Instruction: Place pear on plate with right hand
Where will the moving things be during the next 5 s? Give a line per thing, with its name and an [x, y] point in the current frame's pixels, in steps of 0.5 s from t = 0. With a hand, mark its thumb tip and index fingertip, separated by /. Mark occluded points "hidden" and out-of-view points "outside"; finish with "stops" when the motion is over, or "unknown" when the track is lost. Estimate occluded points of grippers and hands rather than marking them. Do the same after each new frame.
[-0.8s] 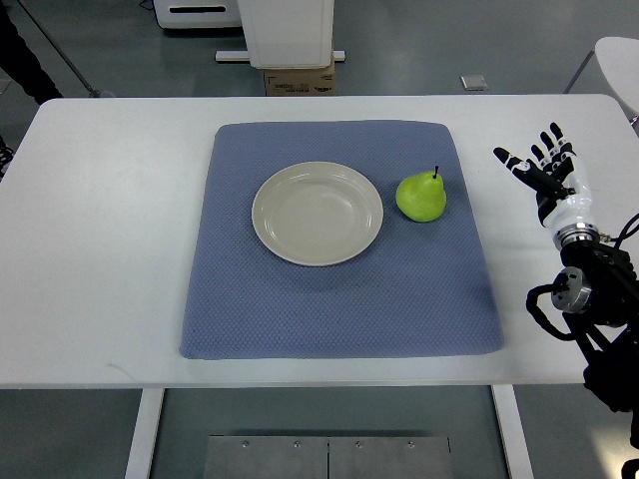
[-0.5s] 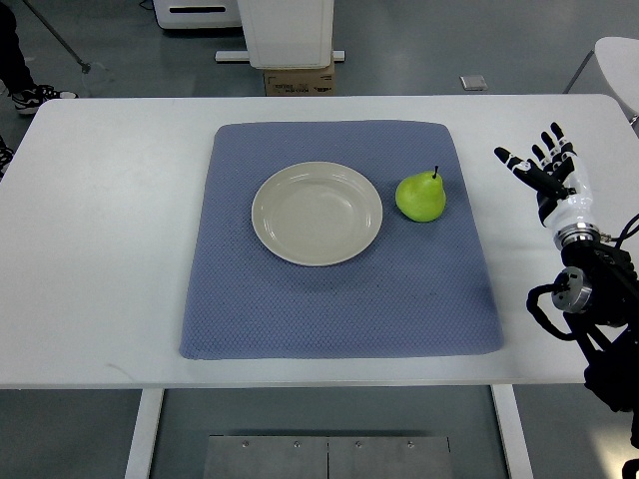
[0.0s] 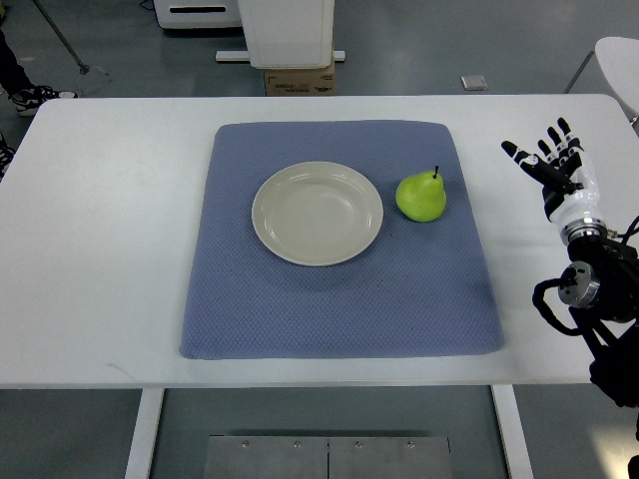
green pear: [421, 197] [421, 197] [421, 197] [421, 197] [421, 197] [421, 197] [421, 196] [421, 196] [421, 196] [422, 188] [423, 166]
right robot hand: [503, 143]/[560, 119] [502, 133]/[560, 109] [486, 147]/[541, 112] [470, 160]/[522, 116] [448, 175]/[497, 119] [427, 189]/[472, 126] [420, 197]/[462, 135] [415, 204]/[452, 144] [411, 210]/[443, 153] [409, 205]/[434, 155] [408, 180]/[427, 139]

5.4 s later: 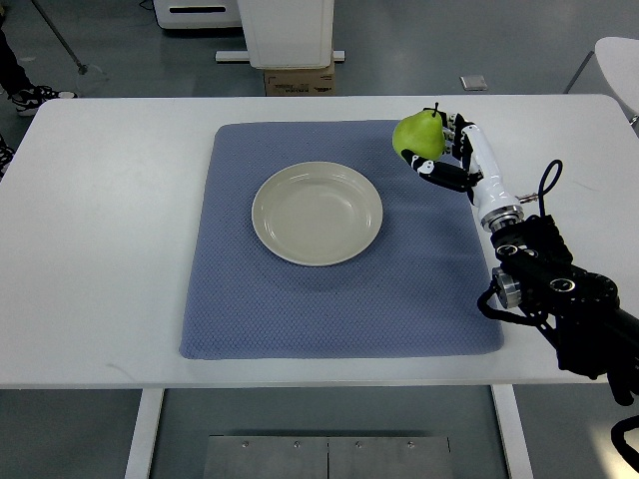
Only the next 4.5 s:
green pear: [419, 137] [386, 159] [352, 182] [318, 205] [322, 205] [326, 205] stops
right robot hand: [402, 151]/[423, 109] [370, 175]/[386, 131] [338, 199]/[349, 153] [307, 224]/[313, 175] [308, 229]/[319, 168] [309, 234]/[325, 161] [320, 230]/[343, 150] [369, 196]/[406, 127] [418, 161]/[470, 103] [433, 156]/[488, 107]

